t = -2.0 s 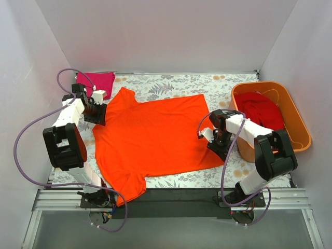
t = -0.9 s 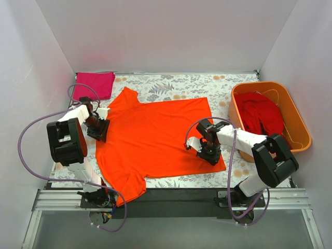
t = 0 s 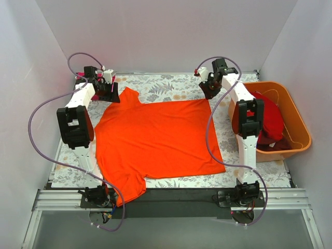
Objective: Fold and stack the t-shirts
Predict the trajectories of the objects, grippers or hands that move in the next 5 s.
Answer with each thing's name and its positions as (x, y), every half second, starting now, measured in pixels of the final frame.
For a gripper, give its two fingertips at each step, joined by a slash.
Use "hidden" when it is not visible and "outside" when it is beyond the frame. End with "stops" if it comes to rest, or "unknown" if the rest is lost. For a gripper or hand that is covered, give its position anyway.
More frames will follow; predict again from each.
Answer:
orange t-shirt: (151, 142) (151, 142) (151, 142) (151, 142) (151, 142) (151, 142) (151, 142) (152, 140) (153, 142) (154, 146) (155, 150)
left gripper: (119, 103)/(118, 84) (120, 100)/(118, 81) (120, 101)/(120, 82) (122, 104)/(125, 86) (120, 100)/(123, 83) (120, 99)/(123, 83) (119, 98)/(121, 89) (119, 96)/(119, 91) (116, 99)/(117, 96) (113, 108)/(114, 105) (114, 126)/(115, 123)
right gripper: (200, 85)/(209, 99) (197, 87)/(207, 100) (198, 90)/(208, 100) (204, 97)/(208, 100) (205, 97)/(208, 100) (205, 98)/(208, 100) (205, 98)/(208, 100) (206, 95)/(209, 96) (208, 97)/(211, 99) (211, 103)/(214, 105) (212, 112)/(215, 114)

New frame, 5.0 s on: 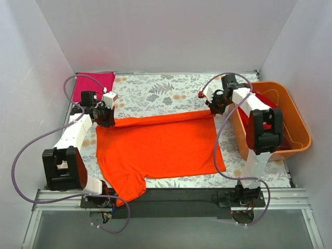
left gripper: (114, 126)/(115, 123) (114, 140)/(115, 137) (112, 131)/(113, 128) (114, 141)/(115, 136) (115, 126)/(116, 108) (117, 127)/(117, 107) (128, 123)/(129, 104) (134, 134)/(140, 114) (133, 138)/(142, 120) (132, 139)/(141, 121) (131, 137)/(136, 127)
right gripper: (212, 112)/(215, 114) (212, 118)/(215, 120) (212, 116)/(215, 118) (212, 120)/(216, 123) (205, 108)/(214, 118) (178, 101)/(184, 114) (204, 106)/(213, 119) (206, 110)/(217, 122) (202, 113)/(213, 123) (202, 116)/(214, 125) (203, 119)/(214, 127)

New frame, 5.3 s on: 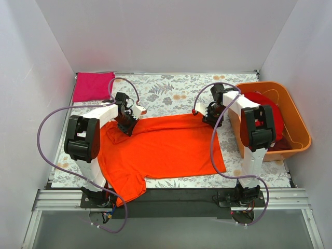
left gripper: (130, 136)/(133, 131) (130, 136)/(132, 133) (129, 136)/(131, 133) (125, 135)/(128, 131) (120, 127)/(123, 107) (117, 128)/(118, 108) (115, 130)/(115, 109) (115, 131)/(116, 111) (117, 133)/(118, 112) (116, 132)/(117, 122) (118, 142)/(120, 138)
right gripper: (203, 120)/(214, 127) (209, 121)/(213, 124) (210, 121)/(213, 123) (212, 122)/(215, 125) (200, 114)/(211, 123) (170, 106)/(175, 120) (146, 102)/(147, 122) (136, 108)/(136, 128) (135, 108)/(134, 128) (137, 122)/(137, 132) (145, 126)/(145, 131)

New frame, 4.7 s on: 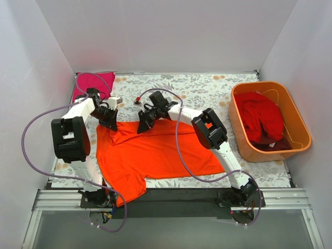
left gripper: (116, 131)/(117, 127) (121, 151)/(123, 147) (124, 142)/(129, 126) (127, 136)/(132, 118) (125, 134)/(129, 114) (123, 134)/(125, 113) (123, 150)/(126, 137) (123, 156)/(126, 145) (123, 156)/(126, 147) (123, 156)/(126, 148) (122, 158)/(124, 150)
right gripper: (138, 128)/(138, 134) (152, 124)/(151, 129) (168, 121)/(169, 131) (182, 116)/(183, 130) (187, 113)/(190, 128) (187, 110)/(193, 127) (156, 120)/(160, 139) (144, 124)/(148, 144) (142, 127)/(145, 145) (141, 129)/(142, 145) (142, 132)/(143, 147)

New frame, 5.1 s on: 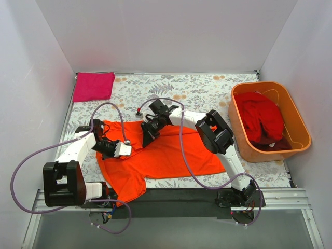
orange t-shirt: (154, 151) (154, 151) (154, 151) (154, 148) (153, 130) stops
left gripper: (121, 158)/(123, 150) (118, 155)/(120, 141) (115, 128)/(114, 112) (109, 129)/(111, 126) (112, 109)/(113, 106) (116, 107)/(116, 89) (120, 136)/(119, 116) (119, 144)/(120, 125) (114, 157)/(121, 143) (112, 158)/(117, 151) (110, 157)/(113, 154)
right gripper: (143, 133)/(144, 148) (150, 124)/(152, 144) (178, 100)/(182, 119) (192, 107)/(201, 122) (194, 95)/(203, 108) (195, 98)/(207, 113) (201, 145)/(214, 155) (200, 147)/(214, 154) (204, 148)/(212, 151) (205, 148)/(211, 151) (207, 147)/(211, 149)

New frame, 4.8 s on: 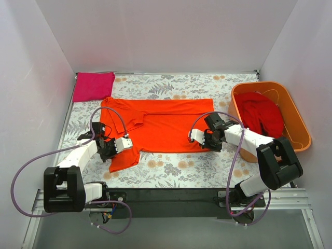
orange t-shirt: (153, 129) (153, 129) (154, 130) (156, 127) (158, 123) (158, 122) (158, 122) (158, 122) (158, 122) (158, 122) (159, 125)
left gripper: (111, 159)/(114, 156) (109, 156)/(112, 152) (106, 153)/(110, 149) (107, 135)/(109, 133) (109, 119)/(111, 116) (109, 119)/(111, 115) (107, 118)/(108, 104) (106, 127)/(106, 107) (106, 137)/(105, 118) (102, 135)/(102, 129) (104, 134)/(102, 117)
right gripper: (206, 148)/(211, 150) (208, 146)/(212, 148) (209, 145)/(213, 147) (211, 136)/(214, 139) (212, 125)/(215, 128) (210, 119)/(214, 122) (205, 115)/(215, 123) (202, 116)/(214, 128) (201, 120)/(213, 134) (201, 122)/(213, 136) (199, 118)/(210, 132)

